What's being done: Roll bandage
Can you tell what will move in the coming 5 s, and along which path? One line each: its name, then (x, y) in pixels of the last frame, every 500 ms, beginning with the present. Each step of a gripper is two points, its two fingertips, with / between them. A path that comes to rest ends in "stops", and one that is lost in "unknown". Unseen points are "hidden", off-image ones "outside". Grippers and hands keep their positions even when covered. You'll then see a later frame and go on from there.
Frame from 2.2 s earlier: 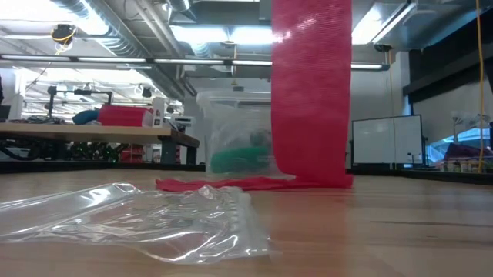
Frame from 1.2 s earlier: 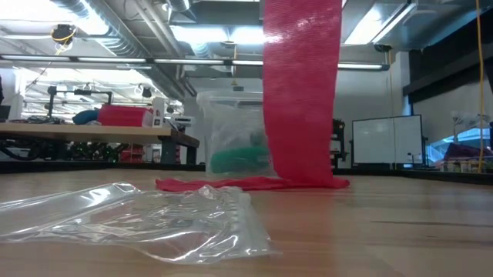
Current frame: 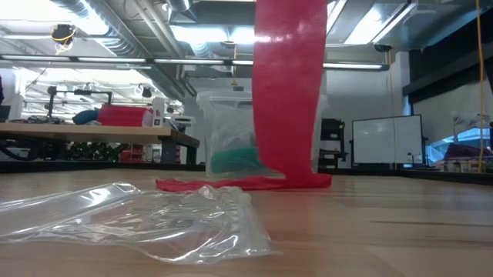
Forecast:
red bandage: (284, 97) (294, 98) (295, 99) (301, 99) (301, 100) (298, 99) (302, 97) (301, 97) (303, 94) (284, 75) (371, 99)
robot's right gripper: outside outside (314, 11)/(315, 23) outside outside outside outside outside outside outside outside

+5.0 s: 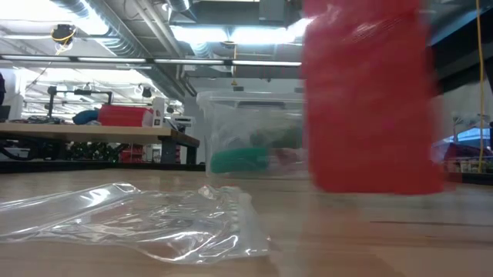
red bandage: (371, 99) (359, 95) (332, 83) (328, 72) (351, 62) (358, 59) (351, 62) (340, 66) (322, 74) stops
robot's right gripper: outside outside outside outside outside (317, 11)/(322, 17) outside/(315, 7) outside outside/(342, 10) outside outside

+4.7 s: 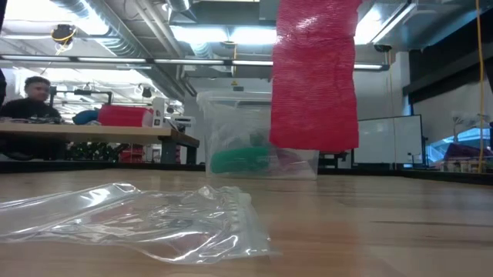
red bandage: (316, 77) (320, 73) (325, 67) (330, 61) (336, 53) (337, 39) (309, 23) hidden hidden hidden (350, 8)
robot's right gripper: outside outside outside (385, 43)/(375, 59) (349, 51)/(345, 62) outside outside outside outside outside outside

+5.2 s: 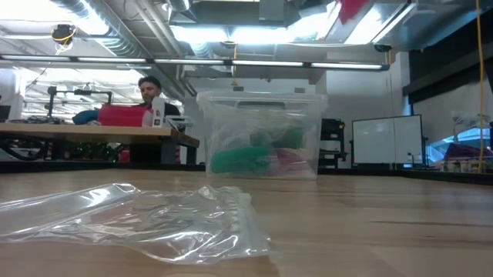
red bandage: (350, 8) (354, 21) (351, 29) (325, 25) (330, 51) (322, 60) (315, 60) (308, 60) (298, 72) (283, 101) (269, 130)
robot's left gripper: outside outside outside outside outside outside (263, 34)/(263, 34) outside outside outside outside
robot's right gripper: outside outside/(365, 4) outside outside outside outside outside outside (351, 7)/(359, 21) outside/(363, 11) (359, 53)/(363, 57)

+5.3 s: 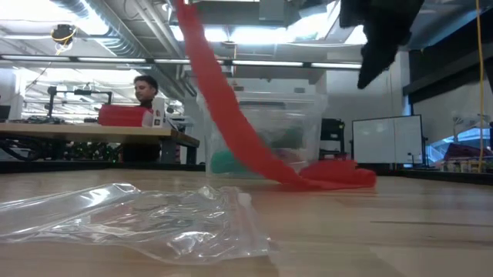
red bandage: (260, 148) (246, 154) (245, 152) (242, 151) (242, 151) (240, 151) (238, 145) (246, 156) (255, 151) (275, 131) (289, 103)
robot's right gripper: (360, 80)/(359, 89) (343, 122)/(343, 133) (334, 164)/(325, 159) (331, 179)/(325, 174) (331, 182)/(325, 176) (330, 182)/(326, 178) (327, 172)/(327, 172) (355, 127)/(355, 127) (381, 116)/(381, 116) (382, 70)/(381, 71) outside

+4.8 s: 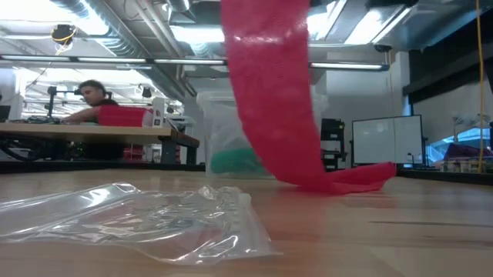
red bandage: (283, 102) (297, 103) (297, 103) (296, 104) (297, 103) (302, 102) (308, 102) (313, 99) (318, 96) (350, 96) (382, 96)
robot's right gripper: outside/(366, 6) outside outside outside outside outside outside outside outside outside outside

